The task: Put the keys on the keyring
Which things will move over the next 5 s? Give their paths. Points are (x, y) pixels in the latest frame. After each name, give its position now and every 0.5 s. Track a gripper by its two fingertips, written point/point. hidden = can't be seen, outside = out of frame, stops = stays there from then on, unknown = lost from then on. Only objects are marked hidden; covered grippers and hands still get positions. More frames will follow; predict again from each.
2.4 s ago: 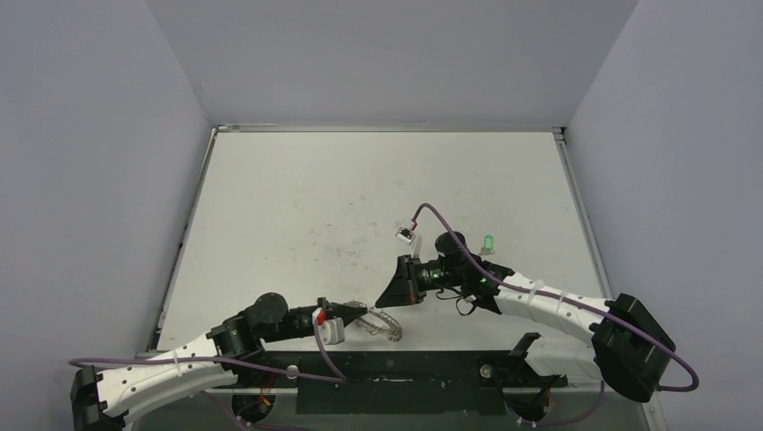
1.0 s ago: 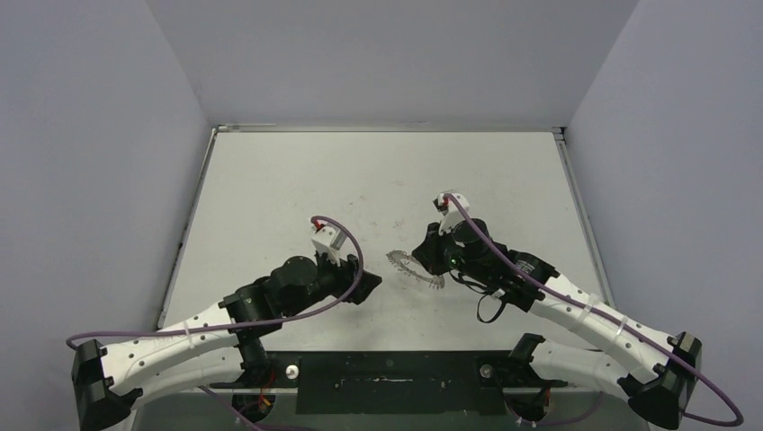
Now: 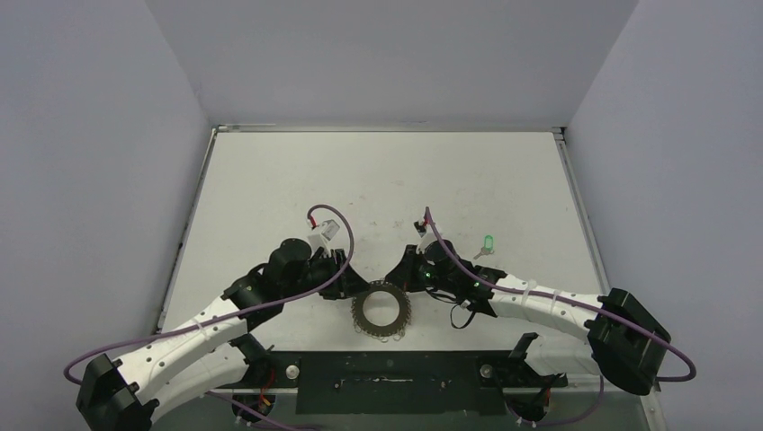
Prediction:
robot's left gripper: (363, 285)/(369, 285) (362, 281)/(378, 283) (340, 288)/(368, 288) (339, 313)/(360, 307) (345, 309)/(359, 305) (336, 305)/(350, 301) (336, 306)/(350, 302) (337, 306)/(351, 302) (338, 307)/(351, 303) (337, 307)/(351, 303) (355, 310)/(363, 309)
robot's right gripper: (387, 277)/(389, 277) (392, 276)/(395, 276) (402, 268)/(430, 265) (415, 304)/(437, 305) (411, 304)/(428, 303) (389, 299)/(408, 293) (397, 333)/(409, 322) (396, 340)/(405, 329) (393, 334)/(396, 330) (391, 325)/(402, 314) (391, 329)/(398, 324)

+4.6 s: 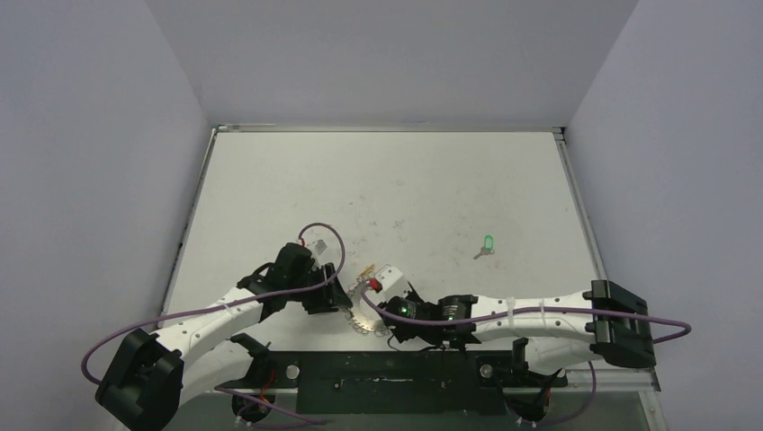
robot's left gripper: (338, 307)/(350, 304) (362, 310)/(369, 310) (374, 317)/(382, 318) (379, 319)/(382, 319) (375, 319)/(378, 319) (373, 317)/(377, 318) (373, 317)/(377, 318) (371, 316)/(375, 317) (366, 311)/(371, 311) (355, 302)/(360, 302) (354, 300)/(360, 299)
robot's right gripper: (393, 322)/(405, 311) (392, 332)/(398, 328) (390, 331)/(394, 330) (391, 331)/(396, 329) (389, 330)/(397, 326) (383, 331)/(392, 327) (384, 328)/(394, 322) (394, 324)/(397, 322) (389, 322)/(397, 313) (390, 329)/(395, 313) (386, 337)/(387, 323)

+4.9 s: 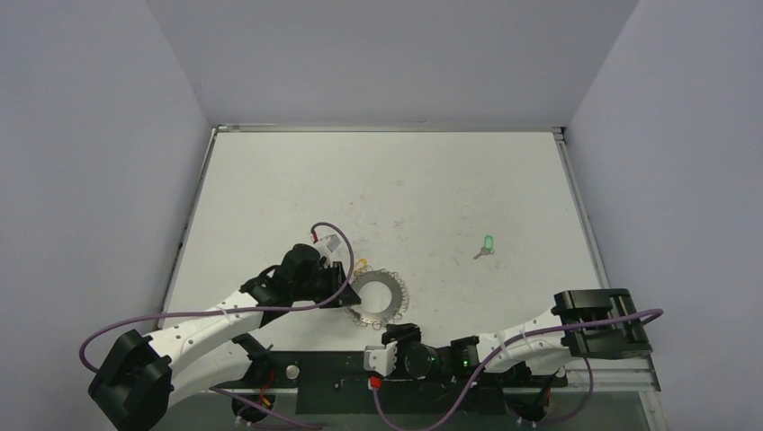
metal keyring disc with small rings: (377, 298) (376, 297) (375, 294) (374, 292) (376, 294) (378, 297) (377, 313) stops
key with yellow tag: (360, 267) (360, 266) (358, 265) (357, 264) (360, 263) (363, 270) (376, 301) (374, 306) (377, 308) stops
robot's left gripper: (354, 300)/(360, 299) (354, 300)/(359, 299) (353, 300)/(358, 299) (352, 301)/(357, 300) (353, 298)/(358, 298) (359, 279)/(364, 282) (361, 277)/(367, 290) (374, 288)/(377, 304) (371, 287)/(374, 302) (375, 292)/(377, 302) (377, 293)/(378, 298)
robot's right gripper: (385, 339)/(385, 324) (394, 331)/(396, 318) (388, 326)/(389, 316) (390, 316)/(390, 313) (391, 312)/(392, 309) (393, 308)/(393, 305) (380, 300)/(380, 296) (378, 303)/(378, 299) (378, 299)/(378, 295) stops

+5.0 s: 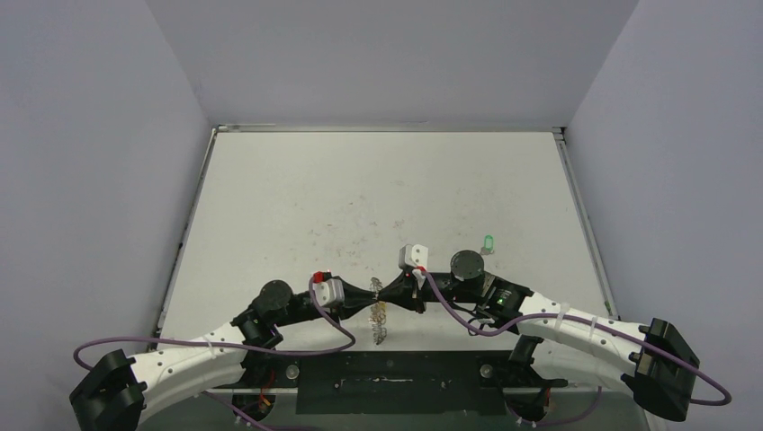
metal keyring disc with small rings: (378, 311) (377, 308) (376, 301) (364, 300) (349, 301) (349, 300) (354, 300) (361, 298) (359, 299) (339, 298) (336, 298)
key with yellow tag: (381, 311) (383, 308) (385, 315) (383, 315) (379, 312) (380, 312) (381, 311) (392, 304) (392, 305) (350, 325) (343, 329)
robot's left gripper: (377, 293)/(378, 298) (377, 293)/(377, 295) (376, 288)/(377, 291) (367, 282)/(375, 298) (330, 265)/(362, 276) (312, 288)/(339, 280) (323, 304)/(331, 300) (334, 309)/(343, 305) (330, 298)/(340, 294) (327, 267)/(339, 266) (323, 255)/(338, 258)
robot's right gripper: (377, 296)/(378, 293) (377, 296)/(378, 293) (382, 300)/(384, 283) (384, 302)/(392, 268) (392, 261)/(424, 240) (377, 276)/(407, 265) (371, 291)/(381, 289) (378, 280)/(401, 274) (370, 288)/(387, 284) (350, 321)/(372, 312) (372, 323)/(381, 296)

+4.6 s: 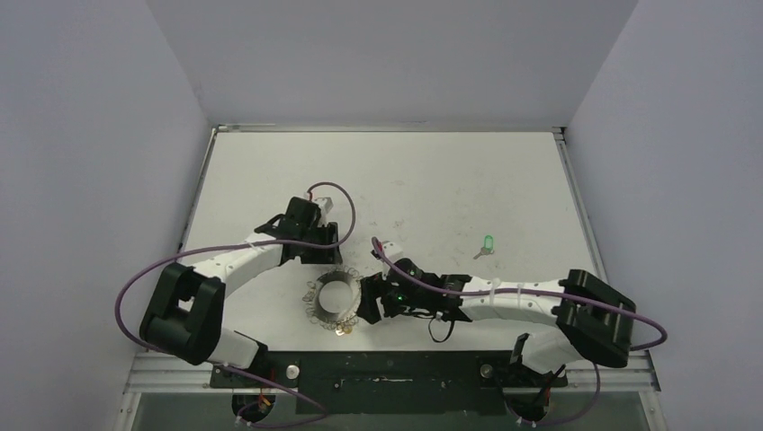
metal keyring disc with small rings: (336, 298) (336, 298) (336, 297) (334, 295) (334, 294) (336, 293) (343, 290) (356, 291) (361, 292) stops
key with yellow tag: (343, 329) (343, 329) (342, 329) hidden hidden hidden hidden (360, 306) (362, 308) (364, 312) (366, 317)
robot's left gripper: (325, 260)/(340, 261) (319, 256)/(336, 261) (314, 257)/(331, 265) (316, 260)/(333, 267) (316, 260)/(333, 267) (316, 260)/(334, 267) (318, 262)/(334, 269) (339, 275)/(347, 281) (354, 294)/(362, 301) (351, 276)/(360, 291) (360, 284)/(364, 294)
robot's right gripper: (358, 313)/(380, 301) (373, 328)/(376, 299) (367, 328)/(364, 314) (360, 318)/(357, 307) (358, 313)/(356, 302) (355, 307)/(354, 300) (362, 295)/(361, 292) (369, 279)/(370, 275) (375, 272)/(376, 269) (375, 282)/(376, 279) (373, 290)/(374, 287)

